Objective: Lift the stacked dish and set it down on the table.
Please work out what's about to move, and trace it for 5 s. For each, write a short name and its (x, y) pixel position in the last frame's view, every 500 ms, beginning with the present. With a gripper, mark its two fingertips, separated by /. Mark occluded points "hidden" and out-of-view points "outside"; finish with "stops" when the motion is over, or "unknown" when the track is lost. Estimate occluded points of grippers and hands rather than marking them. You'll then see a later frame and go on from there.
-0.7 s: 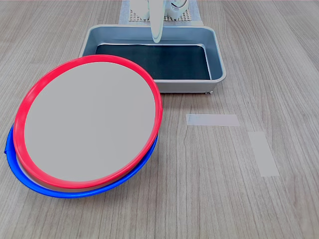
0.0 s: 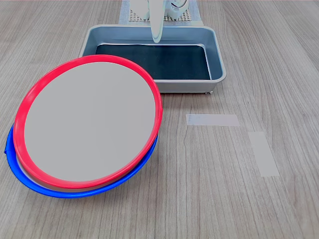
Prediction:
red-rimmed white bowl: (88, 122) (88, 122) (88, 122) (88, 122) (88, 122) (88, 123) (87, 124) (98, 111) (111, 93) (105, 124) (104, 124)
white robot gripper: (156, 39)/(157, 42) (156, 39)/(157, 43) (156, 39)/(157, 43) (140, 47)/(143, 48) (114, 59)/(120, 56) (97, 65)/(105, 61) (94, 64)/(100, 60) (98, 40)/(104, 39) (104, 10)/(110, 12) outside (125, 45)/(134, 39)

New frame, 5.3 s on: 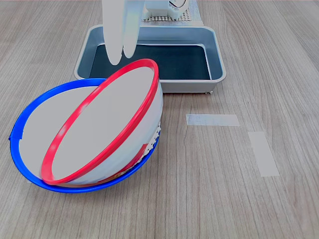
red-rimmed white bowl: (104, 124) (111, 121) (104, 122) (99, 124) (89, 109) (138, 99) (231, 125) (242, 140) (240, 139) (238, 138) (236, 137)
blue-rimmed white bowl: (85, 135) (90, 127) (86, 131) (84, 133) (81, 134) stops
white robot gripper: (115, 64)/(128, 57) (121, 83)/(146, 76) (120, 83)/(147, 74) (128, 87)/(148, 78) (122, 67)/(132, 62) (145, 51)/(145, 48) (202, 75)/(191, 68) (209, 98)/(198, 90) (188, 75)/(181, 70) (167, 51)/(165, 50) (150, 33)/(151, 35)

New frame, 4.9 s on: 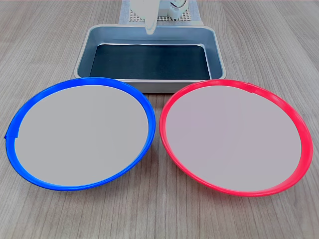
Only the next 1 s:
white robot gripper: (150, 33)/(151, 34) (150, 35)/(151, 38) (150, 38)/(151, 42)

